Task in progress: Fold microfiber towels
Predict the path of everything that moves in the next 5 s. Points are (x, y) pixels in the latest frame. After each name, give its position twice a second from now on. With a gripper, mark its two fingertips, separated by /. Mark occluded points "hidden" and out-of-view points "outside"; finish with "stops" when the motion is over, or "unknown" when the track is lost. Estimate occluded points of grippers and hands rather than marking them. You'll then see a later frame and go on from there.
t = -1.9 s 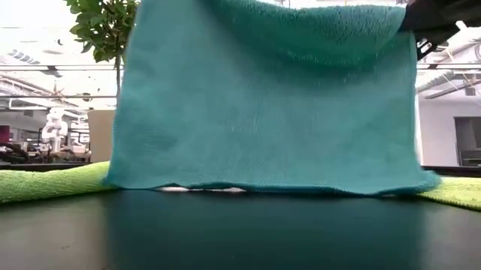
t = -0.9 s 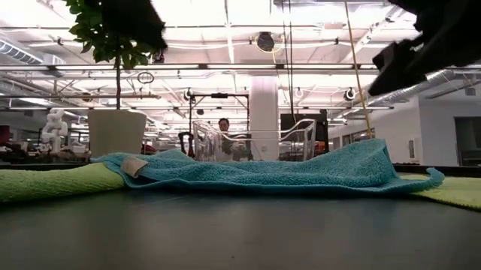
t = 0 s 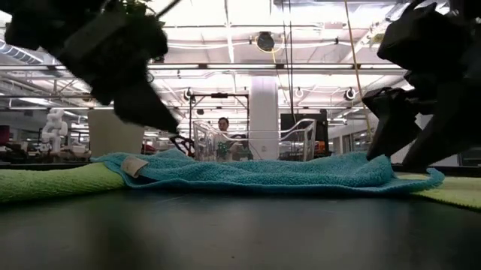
teal microfiber towel: (272, 175) (272, 175) (278, 175) (299, 175) (302, 176) stops
left gripper: (177, 125)/(177, 133) (184, 168)/(178, 167) (187, 166)/(181, 167) (186, 168)/(181, 168) (185, 167)/(182, 168) (184, 167)/(182, 167) (184, 166)/(181, 167) (180, 147)/(178, 149) (178, 141)/(175, 145) stops
right gripper: (368, 159)/(402, 168) (359, 157)/(386, 167) (394, 155)/(399, 159) (431, 152)/(439, 157) (431, 134)/(465, 134) (432, 135)/(479, 132) (412, 154)/(452, 159) (411, 150)/(423, 155) (440, 121)/(452, 125) (470, 102)/(476, 105) (479, 127)/(479, 128)

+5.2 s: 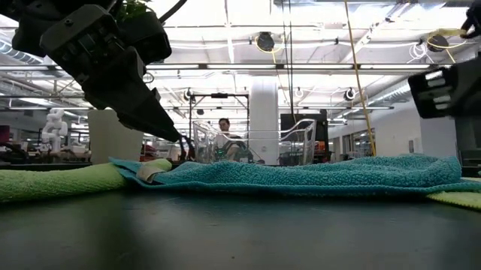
teal microfiber towel: (304, 176) (304, 176) (304, 176) (304, 176) (323, 168) (365, 150) (370, 156) (368, 165) (365, 171) stops
yellow-green microfiber towel: (457, 194) (457, 194) (457, 194) (457, 194) (457, 194) (469, 197) stops
left gripper: (180, 138)/(177, 142) (180, 138)/(177, 142) (181, 136)/(178, 139) (183, 135)/(179, 139) (183, 135)/(179, 139) (184, 131)/(180, 135) (185, 131)/(181, 135) (189, 132)/(185, 136) stops
right gripper: (479, 146)/(479, 146) (473, 113)/(479, 124) (430, 132)/(479, 142) (413, 163)/(473, 178) (398, 129)/(401, 135) (420, 64)/(425, 72) (459, 78)/(464, 85) (479, 111)/(479, 116) (479, 124)/(479, 131) outside outside

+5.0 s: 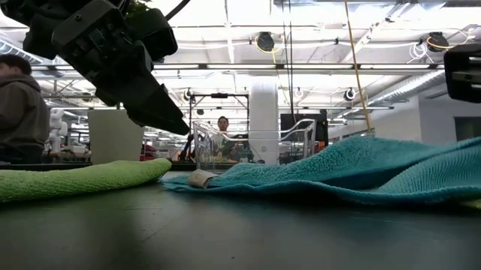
teal microfiber towel: (365, 173) (372, 168) (372, 175) (376, 169) (380, 163) (376, 170) (376, 170) (377, 170) (382, 156) (378, 166) (376, 172)

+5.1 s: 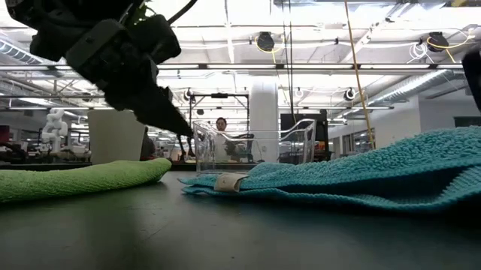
teal microfiber towel: (376, 173) (376, 173) (376, 173) (376, 173) (371, 173) (358, 173) (345, 173) (332, 172) stops
yellow-green microfiber towel: hidden hidden hidden hidden hidden hidden (434, 196) (423, 193) (418, 192) (414, 190) (409, 187)
left gripper: (192, 133)/(189, 137) (218, 108)/(217, 125) (251, 145)/(244, 158) (269, 163)/(251, 171) (269, 168)/(249, 172) (254, 167)/(241, 169) (239, 166)/(234, 166) (228, 169)/(225, 168) (227, 171)/(224, 169) stops
right gripper: outside (384, 69)/(434, 54) (354, 105)/(386, 102) (357, 131)/(388, 135) (362, 135)/(393, 138) (372, 140)/(405, 142) (382, 145)/(417, 146) (397, 133)/(428, 130) (410, 142)/(439, 142) (412, 155)/(437, 159) (419, 156)/(434, 159)

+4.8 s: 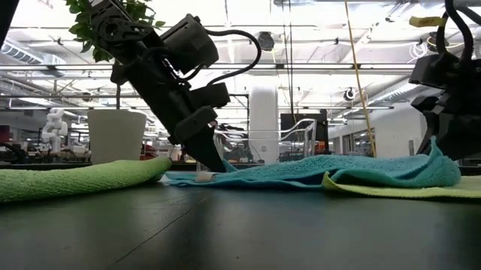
teal microfiber towel: (329, 173) (334, 170) (337, 170) (349, 167) (348, 169) (347, 170) (344, 170) (338, 170) (338, 170) (337, 161) (332, 138)
left gripper: (225, 173)/(222, 171) (227, 173)/(224, 171) (229, 154)/(225, 154) (228, 149)/(225, 151) (227, 150)/(224, 152) (229, 149)/(225, 150) (233, 145)/(227, 148) (236, 150)/(229, 153) (234, 174)/(228, 173) (233, 174)/(227, 173) (236, 166)/(231, 168)
right gripper: (416, 158)/(435, 161) (423, 151)/(431, 157) (425, 151)/(434, 157) (447, 144)/(456, 150) (405, 116)/(424, 115) (412, 120)/(446, 117) (430, 141)/(472, 150) (414, 149)/(452, 171) (410, 147)/(441, 162) (405, 126)/(416, 133) (392, 75)/(400, 82)

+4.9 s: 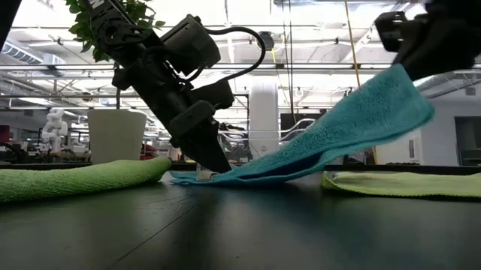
teal microfiber towel: (331, 137) (337, 144) (340, 150) (331, 146) (327, 139) (308, 147) (289, 155) (286, 156) (279, 156) (273, 156) (270, 156)
left gripper: (231, 173)/(226, 173) (255, 141)/(252, 147) (278, 122)/(275, 134) (293, 152)/(287, 162) (297, 166)/(291, 170) (299, 168)/(293, 171) (300, 171)/(295, 172) (299, 173)/(294, 173) (287, 175)/(283, 174) (277, 176)/(273, 175) (266, 170)/(262, 169)
right gripper: (392, 72)/(401, 79) (389, 86)/(399, 93) (383, 96)/(394, 103) (365, 86)/(375, 93) (348, 71)/(357, 76) (316, 87)/(325, 91) (284, 103)/(293, 105) (278, 107)/(286, 109) stops

